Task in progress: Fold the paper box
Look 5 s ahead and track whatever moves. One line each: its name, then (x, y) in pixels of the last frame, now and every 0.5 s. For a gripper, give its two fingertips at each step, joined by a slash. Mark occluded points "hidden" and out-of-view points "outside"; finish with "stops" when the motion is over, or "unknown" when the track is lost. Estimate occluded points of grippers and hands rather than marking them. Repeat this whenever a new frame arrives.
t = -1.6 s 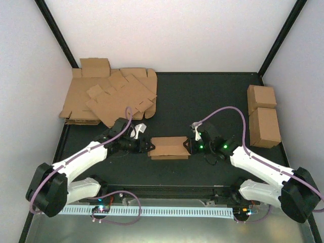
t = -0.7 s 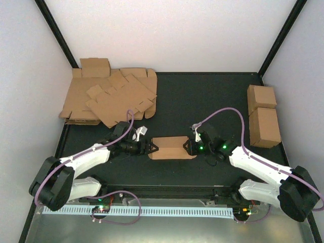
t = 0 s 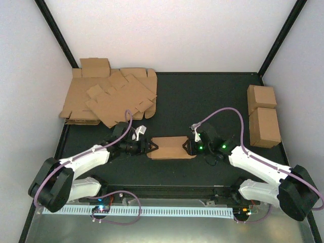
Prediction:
robot's left gripper: (152, 150)/(158, 147) (153, 152)/(158, 149) (147, 150)/(155, 148) (139, 147)/(152, 146) (139, 147)/(152, 147) (144, 153)/(155, 152) (143, 158)/(153, 156) (145, 157)/(154, 155) (140, 153)/(152, 153) (145, 154)/(155, 154) (142, 149)/(153, 151)
robot's right gripper: (183, 146)/(189, 145) (183, 147)/(189, 146) (184, 147)/(190, 146) (184, 144)/(196, 142) (184, 143)/(198, 141) (186, 149)/(195, 148) (186, 152)/(195, 152) (186, 150)/(194, 150) (186, 150)/(197, 148) (185, 150)/(196, 149) (187, 147)/(200, 144)

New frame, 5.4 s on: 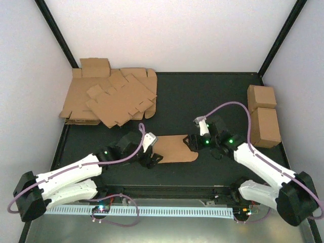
brown cardboard box: (172, 149) (172, 149) (172, 150) (171, 154) (173, 147) (175, 141) stops
robot's left gripper: (151, 147)/(162, 157) (152, 147)/(166, 161) (148, 152)/(163, 161) (147, 152)/(162, 159) (151, 157)/(164, 165) (158, 155)/(169, 162) (161, 151)/(168, 154) (145, 137)/(153, 138) (137, 137)/(145, 135) (141, 143)/(148, 140) (147, 143)/(152, 141)
robot's right gripper: (183, 141)/(196, 137) (175, 136)/(185, 131) (167, 137)/(174, 133) (172, 142)/(176, 140) (173, 139)/(177, 137) (176, 136)/(180, 135) (177, 135)/(181, 134) (189, 118)/(196, 117) (202, 132)/(211, 132) (204, 146)/(211, 149) (201, 152)/(204, 154)

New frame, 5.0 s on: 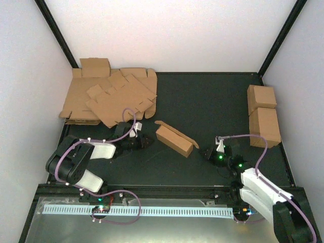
robot's left gripper: (148, 143)/(154, 141) (153, 136)/(156, 134) (154, 131)/(155, 131) (159, 127)/(159, 126) (157, 131)/(157, 131) (153, 139)/(154, 138) (151, 141)/(152, 140) (147, 148)/(149, 147) (138, 141)/(144, 140) (134, 139)/(148, 142) (139, 138)/(149, 141)
robot's right gripper: (199, 151)/(202, 153) (195, 151)/(195, 151) (194, 151)/(194, 151) (193, 150)/(193, 150) (192, 144)/(192, 144) (192, 140)/(192, 140) (190, 137)/(190, 138) (191, 137)/(191, 137) (196, 135)/(196, 135) (187, 139)/(188, 139) (176, 139)/(176, 139)

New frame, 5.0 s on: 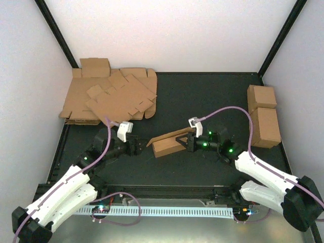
robot's left gripper: (138, 138)/(148, 141) (143, 138)/(154, 142) (144, 141)/(153, 144) (146, 141)/(152, 143) (148, 144)/(149, 145) (149, 144)/(151, 145) (150, 146)/(155, 146) (140, 142)/(155, 144) (139, 131)/(153, 133) (140, 151)/(151, 153) (147, 165)/(157, 166)
robot's right gripper: (176, 139)/(176, 139) (174, 138)/(174, 138) (173, 140)/(173, 140) (173, 141)/(173, 141) (172, 141)/(172, 141) (171, 141)/(171, 141) (171, 141)/(171, 141) (172, 140)/(173, 140) (176, 140)/(177, 140) (190, 110)/(190, 110) (189, 114)/(189, 114)

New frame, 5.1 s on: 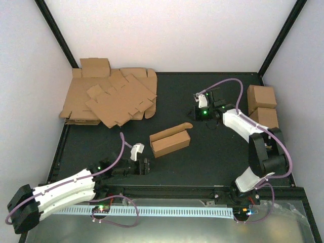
robot's left gripper: (149, 165)/(158, 165) (152, 165)/(160, 163) (150, 162)/(159, 160) (145, 154)/(153, 151) (143, 153)/(152, 150) (150, 159)/(156, 157) (156, 156)/(160, 155) (156, 147)/(160, 146) (157, 151)/(162, 150) (160, 155)/(164, 154) (167, 150)/(170, 149)
robot's right gripper: (187, 115)/(187, 115) (181, 119)/(182, 120) (182, 132)/(183, 132) (184, 130)/(185, 130) (188, 126)/(189, 126) (183, 118)/(185, 118) (181, 132)/(182, 132) (184, 139)/(184, 139) (184, 132)/(185, 132) (183, 133)/(183, 133) (179, 139)/(179, 139)

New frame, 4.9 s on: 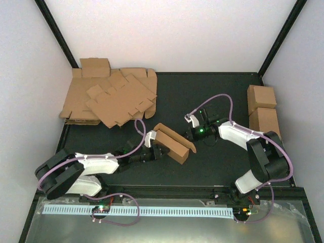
robot's left gripper: (166, 151)/(169, 150) (169, 149)/(173, 148) (166, 148)/(170, 147) (151, 140)/(157, 141) (146, 121)/(155, 123) (153, 116)/(162, 122) (157, 114)/(165, 121) (159, 115)/(166, 122) (159, 118)/(166, 124) (157, 118)/(165, 125) (156, 124)/(163, 130)
robot's right gripper: (179, 138)/(180, 138) (178, 140)/(179, 140) (183, 134)/(187, 134) (179, 133)/(193, 125) (175, 149)/(188, 136) (177, 154)/(191, 140) (178, 155)/(190, 142) stops

